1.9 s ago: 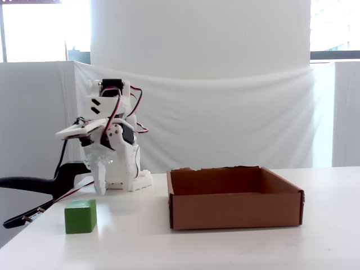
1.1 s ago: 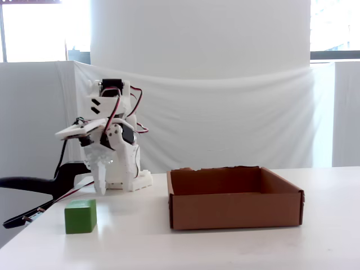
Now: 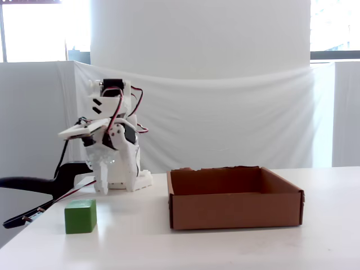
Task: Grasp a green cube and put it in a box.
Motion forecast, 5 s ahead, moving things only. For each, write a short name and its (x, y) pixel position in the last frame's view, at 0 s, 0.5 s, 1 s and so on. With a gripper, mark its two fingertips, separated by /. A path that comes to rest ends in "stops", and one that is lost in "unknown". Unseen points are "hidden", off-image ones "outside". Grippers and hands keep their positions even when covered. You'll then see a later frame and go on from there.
green cube: (80, 217) (80, 217) (80, 217) (80, 217) (80, 217) (80, 217) (80, 217) (82, 213) (94, 191) (115, 170) (173, 160)
white robot gripper: (105, 194)/(131, 190) (104, 191)/(135, 188) (93, 189)/(130, 187) (66, 188)/(109, 187) (53, 198)/(100, 197) (57, 215)/(103, 215) (62, 221)/(99, 221) (67, 221)/(99, 222) (79, 200)/(111, 201) (99, 178)/(133, 179) (159, 169)/(190, 167)

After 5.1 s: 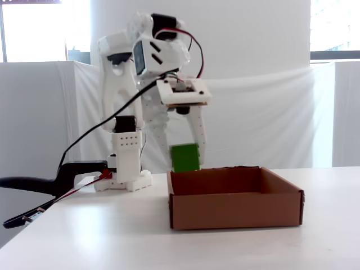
green cube: (185, 158) (208, 161) (199, 189) (199, 197) stops
white robot gripper: (170, 168)/(202, 164) (194, 170)/(223, 166) (187, 198)/(213, 194) (187, 199)/(216, 195) (181, 179)/(212, 174) (146, 144)/(177, 140) (108, 165)/(134, 163) (103, 184)/(127, 183) (100, 195)/(123, 195) (101, 196)/(124, 195) (102, 195)/(125, 193)

